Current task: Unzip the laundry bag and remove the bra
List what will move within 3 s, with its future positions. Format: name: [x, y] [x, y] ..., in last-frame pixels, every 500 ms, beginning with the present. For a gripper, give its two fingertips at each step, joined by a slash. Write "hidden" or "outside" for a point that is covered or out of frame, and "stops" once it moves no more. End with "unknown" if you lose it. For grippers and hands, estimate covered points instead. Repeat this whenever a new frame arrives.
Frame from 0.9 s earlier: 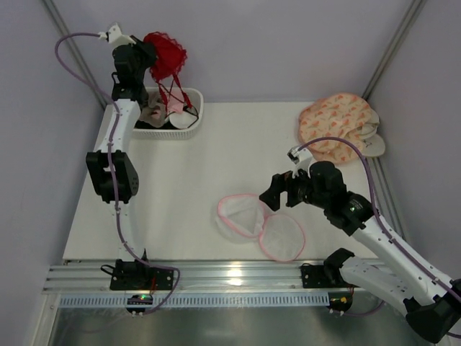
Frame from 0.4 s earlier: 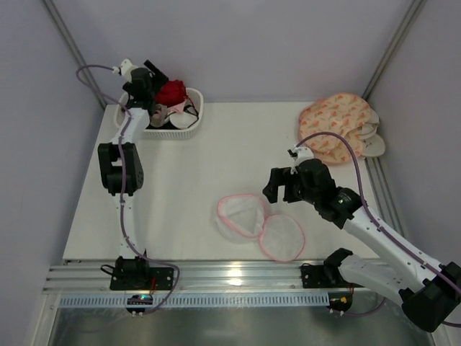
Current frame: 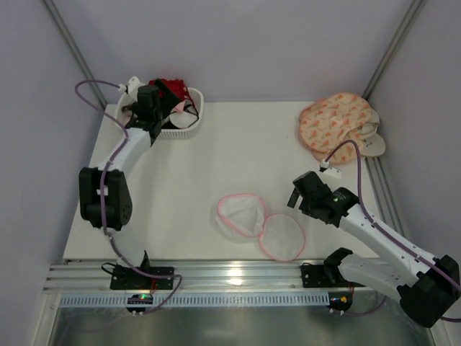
white mesh laundry bag with pink trim: [259, 226] [258, 228] [256, 221] [259, 204] [252, 197] [243, 204] [241, 209]
robot's left gripper: [158, 112]/[175, 96] [171, 132]/[189, 118] [164, 146]/[181, 134] [166, 156]/[183, 146] [159, 165]/[176, 155] [153, 169]/[171, 159] [159, 170]/[176, 163]
robot's right gripper: [295, 203]/[320, 213] [296, 234]/[318, 247] [299, 240]/[299, 240] [301, 188]/[301, 188] [256, 163]/[256, 163] [230, 220]/[231, 219] [231, 202]/[252, 193]

